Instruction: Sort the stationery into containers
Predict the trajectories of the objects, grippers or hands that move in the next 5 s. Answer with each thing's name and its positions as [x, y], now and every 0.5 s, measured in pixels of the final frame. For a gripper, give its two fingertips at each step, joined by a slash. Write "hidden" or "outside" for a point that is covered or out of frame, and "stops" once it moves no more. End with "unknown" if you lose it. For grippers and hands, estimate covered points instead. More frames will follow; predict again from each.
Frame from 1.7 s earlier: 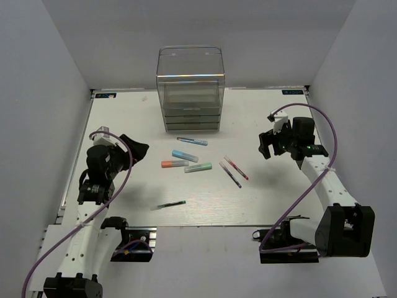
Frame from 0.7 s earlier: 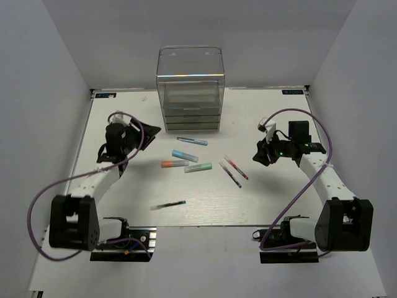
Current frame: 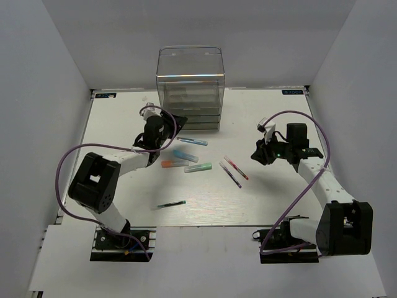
robot's left gripper: [182, 123]/[186, 118] [185, 112]/[188, 108] [188, 109]/[190, 105] [188, 107]/[189, 106] [189, 107]/[190, 105] [191, 106]/[191, 105] [191, 107]/[191, 106] [190, 109]/[191, 109] [187, 111]/[188, 111] stops
robot's right gripper: [251, 156]/[254, 153] [251, 158]/[254, 155] [251, 159]/[254, 156] [251, 159]/[254, 156] [251, 160]/[254, 157] [251, 160]/[254, 156] [249, 160]/[252, 157] [242, 161]/[245, 156] [226, 169]/[227, 159] [212, 176]/[211, 162] [205, 171]/[204, 159]

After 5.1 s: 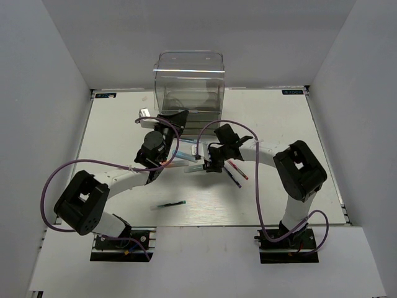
green highlighter: [198, 168] [199, 169] [206, 143] [211, 120] [206, 111] [205, 109] [203, 111] [200, 114] [199, 113] [201, 107] [203, 107]
robot's right gripper: [206, 171]/[204, 161] [206, 170]/[205, 166] [212, 152]/[213, 147] [219, 125]/[222, 121] [214, 116]/[216, 112] [213, 113]/[215, 110] [211, 114]/[212, 110] [208, 115]/[208, 111] [207, 112]/[206, 109] [211, 108]/[210, 104] [212, 109]/[211, 105]

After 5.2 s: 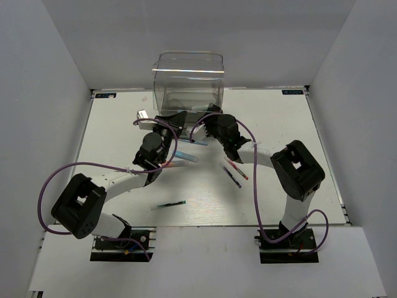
blue highlighter: [185, 156] [185, 156] [185, 156] [185, 156] [185, 156] [185, 156] [185, 156] [186, 156] [196, 143] [201, 124] [202, 113]
robot's right gripper: [212, 109]/[211, 104] [211, 112]/[210, 106] [209, 128]/[209, 127] [206, 157]/[204, 145] [201, 166]/[199, 154] [197, 166]/[197, 155] [194, 163]/[195, 154] [194, 160]/[194, 156] [206, 148]/[207, 143] [211, 128]/[213, 124] [211, 119]/[213, 116]

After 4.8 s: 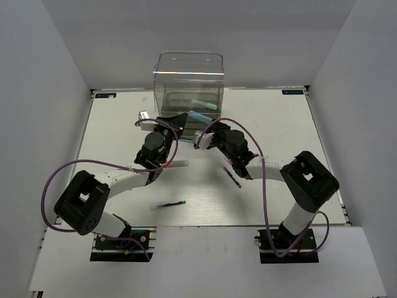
blue highlighter: [202, 118] [202, 106] stops
robot's right gripper: [211, 124]/[213, 120] [210, 113]/[212, 110] [209, 111]/[209, 108] [208, 112]/[207, 109] [209, 111]/[208, 108] [210, 111]/[208, 105] [207, 120]/[206, 114] [203, 145]/[202, 140] [195, 168]/[191, 154] [190, 175]/[188, 164] [188, 169]/[187, 158]

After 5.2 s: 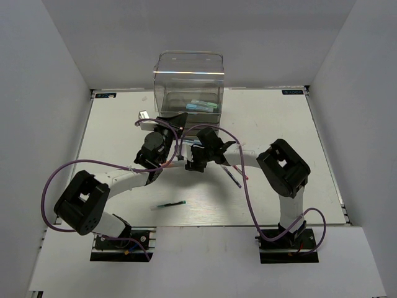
orange highlighter: [175, 164] [175, 164] [176, 164] [187, 172] [199, 162] [211, 152] [213, 151] [213, 150] [213, 151] [214, 150] [215, 148]
robot's left gripper: [186, 114]/[186, 113] [184, 113]/[185, 112] [181, 114]/[182, 113] [168, 119]/[171, 111] [179, 126]/[182, 122] [187, 119]/[189, 116] [187, 118]/[188, 115] [186, 115]/[186, 113] stops
robot's right gripper: [188, 169]/[187, 158] [186, 167]/[186, 157] [184, 165]/[183, 160] [195, 174]/[195, 169] [211, 160]/[212, 156] [222, 159]/[224, 154] [223, 158]/[225, 153] [223, 157]/[225, 153] [224, 158]/[226, 153] [224, 157]/[226, 152] [225, 154]/[227, 149]

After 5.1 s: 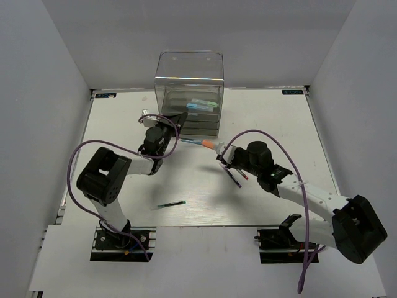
orange highlighter: [215, 147] [215, 136] [210, 121] [204, 112] [202, 104] [199, 105] [200, 106] [201, 107] [201, 109] [201, 113] [202, 114]
robot's right gripper: [225, 153]/[227, 149] [224, 142]/[226, 137] [217, 123]/[219, 119] [213, 118]/[215, 115] [211, 112]/[212, 108] [208, 110]/[208, 107] [210, 107]/[209, 104] [211, 108]/[210, 105] [212, 107]/[209, 101] [211, 112]/[209, 106] [210, 137]/[210, 135]

